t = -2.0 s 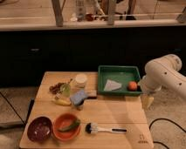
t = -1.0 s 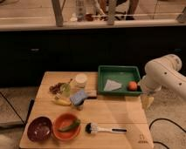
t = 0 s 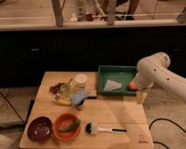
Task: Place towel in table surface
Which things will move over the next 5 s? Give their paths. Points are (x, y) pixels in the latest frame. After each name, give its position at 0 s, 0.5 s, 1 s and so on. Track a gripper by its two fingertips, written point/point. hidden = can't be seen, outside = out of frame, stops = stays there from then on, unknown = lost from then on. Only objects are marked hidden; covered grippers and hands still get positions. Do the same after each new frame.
robot's right gripper: (139, 103)/(133, 84) (136, 101)/(130, 82) (133, 99)/(126, 81) (130, 96)/(124, 79) (128, 93)/(121, 77) (127, 92)/(120, 76) (126, 90)/(119, 75) (124, 90)/(118, 75) (123, 90)/(118, 76) (123, 91)/(118, 77) (123, 92)/(119, 78)

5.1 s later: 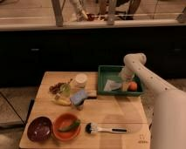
small gray towel: (112, 86) (112, 86) (112, 86) (112, 86) (112, 86) (112, 86) (112, 86) (111, 86) (111, 87) (111, 88) (111, 90)
robot's right gripper: (123, 92)/(119, 78) (123, 93)/(120, 79) (124, 94)/(120, 80) (124, 95)/(120, 81) (124, 95)/(121, 82) (124, 95)/(121, 83) (122, 96)/(117, 82) (119, 96)/(114, 82) (117, 94)/(113, 85) (115, 90)/(114, 89) (116, 89)/(115, 88)

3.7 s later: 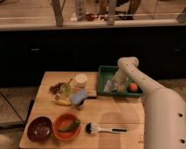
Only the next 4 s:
small gray towel: (111, 86) (111, 88) (111, 89) (111, 90) (111, 92) (111, 93) (111, 94) (111, 96) (110, 97)
robot's right gripper: (118, 96)/(113, 83) (116, 92)/(113, 87) (115, 90)/(115, 89) (117, 87)/(116, 87) (117, 86)/(117, 85) (119, 85)/(119, 84) (120, 87)/(120, 86) (120, 91)/(119, 90) (119, 95)/(119, 94)

